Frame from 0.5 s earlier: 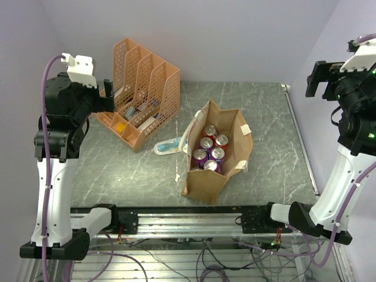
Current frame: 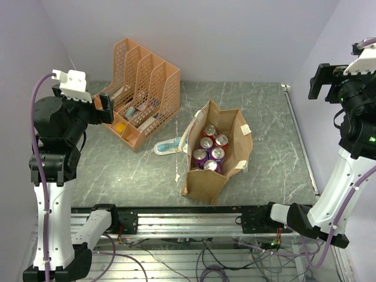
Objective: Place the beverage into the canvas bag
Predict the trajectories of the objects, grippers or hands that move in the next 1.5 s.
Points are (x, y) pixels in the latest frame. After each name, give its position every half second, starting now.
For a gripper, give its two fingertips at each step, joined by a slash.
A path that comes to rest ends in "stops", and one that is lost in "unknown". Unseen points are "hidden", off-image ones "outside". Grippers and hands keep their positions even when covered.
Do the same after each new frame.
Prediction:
right gripper: (313, 98)/(330, 102) (310, 107)/(327, 110) stops

